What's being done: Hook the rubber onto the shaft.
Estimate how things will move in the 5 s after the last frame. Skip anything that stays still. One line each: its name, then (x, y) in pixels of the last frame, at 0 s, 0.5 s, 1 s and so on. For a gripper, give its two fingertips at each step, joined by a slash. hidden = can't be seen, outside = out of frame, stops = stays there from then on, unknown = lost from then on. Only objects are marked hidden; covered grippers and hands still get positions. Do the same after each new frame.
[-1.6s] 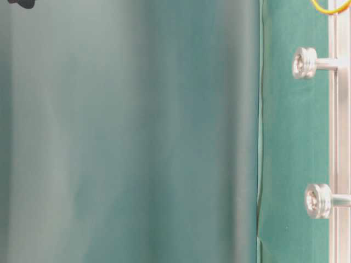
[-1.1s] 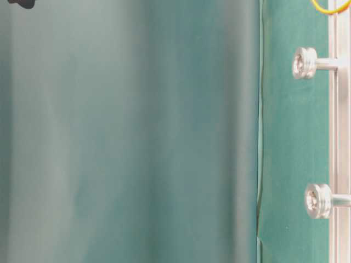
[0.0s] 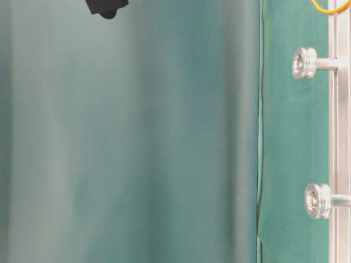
orange rubber band: (331, 5) (331, 5) (331, 5) (331, 5) (334, 4) (332, 4) (320, 5) (241, 8) (230, 8) (229, 18) (227, 33)

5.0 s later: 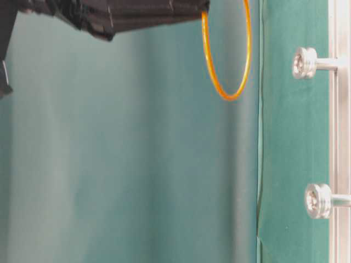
orange rubber band: (227, 33) (231, 43) (266, 38) (268, 41) (271, 42) (276, 44) (281, 46) (285, 43) (288, 39) (293, 44) (297, 66)
black robot gripper: (207, 9)/(208, 3) (212, 22)/(213, 15) (252, 19)/(253, 12) (255, 21)/(256, 15) (258, 23)/(260, 16) (264, 22)/(265, 15) (269, 19)/(271, 12) (275, 12)/(277, 5) (282, 6)/(283, 1) (291, 22)/(293, 17) (297, 73)/(299, 67)

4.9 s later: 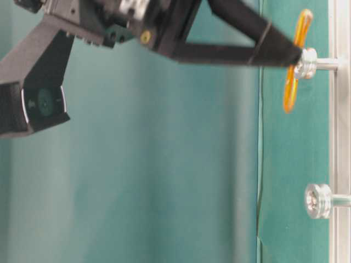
orange rubber band: (297, 61) (299, 85) (293, 100) (288, 109) (287, 109) (286, 112) (284, 119) (288, 126) (296, 133) (305, 135) (306, 137)
black robot gripper: (298, 59)/(301, 53) (293, 120)/(295, 113) (279, 153)/(283, 146) (268, 172)/(273, 166) (265, 173)/(270, 167) (260, 180)/(265, 173) (256, 194)/(260, 187) (267, 208)/(271, 201) (286, 221)/(289, 215) (305, 225)/(307, 219) (310, 230)/(312, 224)

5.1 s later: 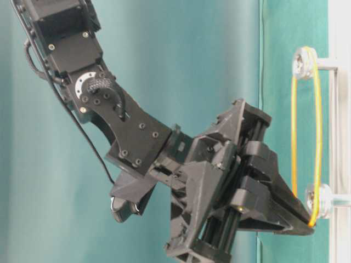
orange rubber band: (306, 138) (307, 140) (314, 142) (315, 139) (316, 135) (315, 135) stops
black robot gripper: (312, 232)/(314, 226) (316, 237)/(319, 230) (329, 242)/(331, 234) (333, 221)/(335, 214) (336, 200)/(338, 193) (335, 180)/(337, 173) (333, 159)/(334, 152) (331, 139)/(332, 131) (328, 149)/(329, 108) (321, 152)/(322, 103) (260, 129)/(268, 84)

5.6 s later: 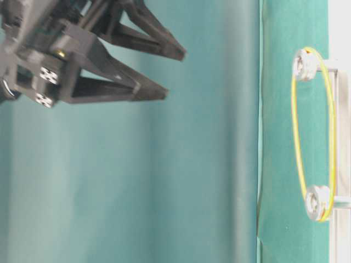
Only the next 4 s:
black robot gripper: (167, 94)/(184, 55) (163, 84)/(177, 52) (168, 72)/(172, 56) (167, 68)/(174, 58) (157, 51)/(165, 38) (145, 22)/(150, 12) (139, 10)/(143, 2) (138, 15)/(142, 0) (143, 16)/(148, 0)

